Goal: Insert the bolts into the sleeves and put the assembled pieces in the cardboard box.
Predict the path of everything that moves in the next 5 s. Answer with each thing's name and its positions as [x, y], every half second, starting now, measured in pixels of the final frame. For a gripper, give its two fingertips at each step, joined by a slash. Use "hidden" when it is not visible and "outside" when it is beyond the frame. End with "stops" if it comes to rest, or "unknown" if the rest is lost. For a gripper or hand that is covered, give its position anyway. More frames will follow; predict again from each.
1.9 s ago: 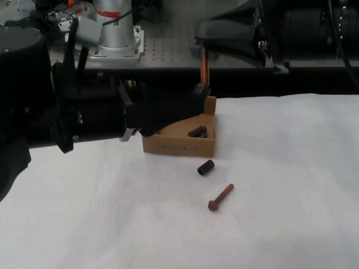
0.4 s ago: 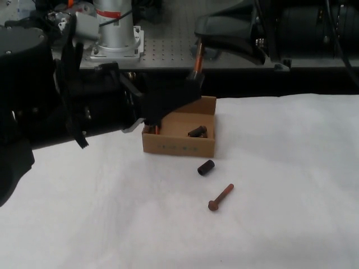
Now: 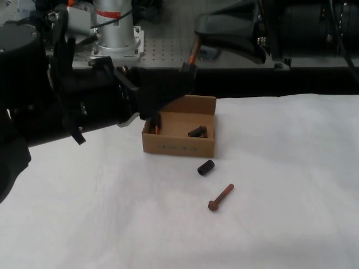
rusty bolt: [194, 53] [195, 55] [197, 58] [189, 67] [181, 76] [174, 80] [173, 91] [177, 118] [183, 132] stops
black sleeve: [186, 76] [187, 80] [190, 82] [186, 73] [182, 64] [175, 69] [175, 84] [179, 113] [186, 131] stops
robot's left gripper: [176, 57]/[183, 57] [178, 61]/[183, 61] [180, 62]/[185, 62] [182, 64]/[187, 65] [173, 50]/[179, 50] [169, 52]/[175, 54] [175, 58]/[182, 58] [183, 94]/[189, 95] [179, 98]/[192, 98] [172, 97]/[172, 97] [147, 89]/[148, 89]
robot's right gripper: [202, 31]/[205, 36] [201, 37]/[204, 43] [201, 40]/[204, 45] [200, 40]/[203, 44] [196, 51]/[206, 63] [235, 80]/[244, 88] [327, 148]/[329, 148] stops

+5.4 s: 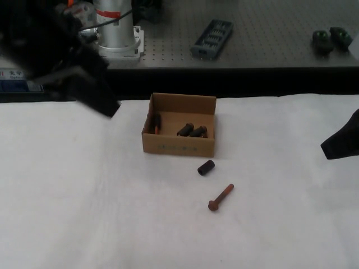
rusty bolt: [220, 198] [220, 198] [220, 198] [220, 198] [220, 198] [220, 198] [220, 199] hidden hidden hidden [341, 170]
robot's left gripper: [127, 77]/[127, 77] [85, 175]/[85, 176] [78, 161]/[78, 161] [79, 156]/[80, 156] [79, 155]/[80, 156] [79, 155]/[80, 156] [79, 155]/[80, 156] [79, 155]/[80, 156] [79, 155]/[80, 156] [145, 145]/[154, 153] [206, 151]/[219, 163]
robot's right gripper: [328, 150]/[330, 150] [327, 150]/[328, 149] [276, 137]/[280, 120] [246, 170]/[242, 154] [228, 199]/[220, 185] [228, 206]/[219, 193] [223, 202]/[220, 199] [227, 198]/[225, 196] [238, 174]/[238, 171] [282, 169]/[283, 166] [343, 174]/[344, 170]

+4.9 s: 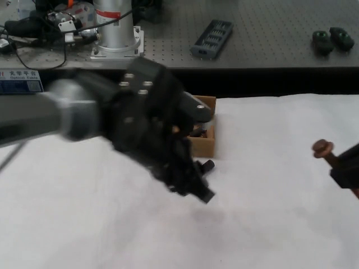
rusty bolt: [340, 170] [344, 169] [348, 168] [348, 168] [344, 166] [323, 153] [286, 129] [244, 90] [232, 70] [231, 64] [234, 56]
black sleeve: [206, 168] hidden hidden hidden hidden hidden [218, 169] [215, 156] [219, 126] [223, 108] [223, 97]
robot's left gripper: [200, 153]/[213, 166] [215, 144]/[226, 156] [213, 147]/[224, 158] [208, 146]/[214, 152] [212, 157]/[217, 162] [222, 145]/[228, 150] [210, 157]/[216, 162] [206, 131]/[212, 135] [210, 110]/[216, 113] [212, 94]/[217, 96] [207, 83]/[214, 84]
robot's right gripper: [331, 170]/[332, 166] [351, 173]/[352, 169] [351, 173]/[352, 169] [351, 173]/[352, 169] [351, 174]/[352, 170] [342, 168]/[344, 165] [280, 127]/[283, 125] [241, 92]/[244, 92] [229, 69]/[231, 70] [228, 67]/[231, 68] [234, 58]/[237, 59]

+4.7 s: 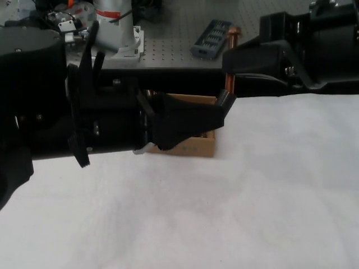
rusty bolt: [232, 62] [235, 55] [236, 53] [235, 51] [232, 47] [228, 44] [223, 50] [215, 67] [208, 84] [194, 90] [187, 97]
black sleeve: [224, 104] [222, 96] [220, 94] [220, 92] [219, 90] [218, 84] [216, 78] [212, 78] [209, 79] [195, 81] [189, 91]
robot's left gripper: [209, 89]/[216, 91] [204, 79]/[211, 80] [204, 78]/[211, 79] [205, 79]/[212, 80] [205, 77]/[212, 78] [207, 75]/[214, 77] [205, 63]/[212, 65] [206, 68]/[213, 69] [199, 63]/[206, 64] [189, 70]/[195, 71] [192, 85]/[198, 85]
robot's right gripper: [230, 63]/[232, 64] [235, 57]/[238, 58] [235, 55]/[238, 56] [233, 54]/[236, 56] [227, 48]/[229, 49] [222, 47]/[225, 48] [221, 46]/[223, 47] [219, 64]/[226, 66] [225, 71]/[241, 76] [329, 116]/[342, 113] outside

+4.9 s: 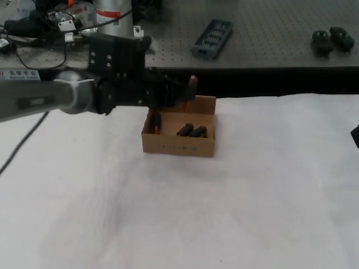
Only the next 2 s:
rusty bolt: [190, 94] [178, 109] [180, 119] [182, 124] [182, 124]
black sleeve: [191, 88] [179, 104] [182, 115] [185, 121] [185, 121]
robot's left gripper: [193, 80]/[199, 80] [181, 92]/[188, 93] [177, 96]/[187, 96] [147, 69]/[147, 69] [94, 135]/[94, 135]

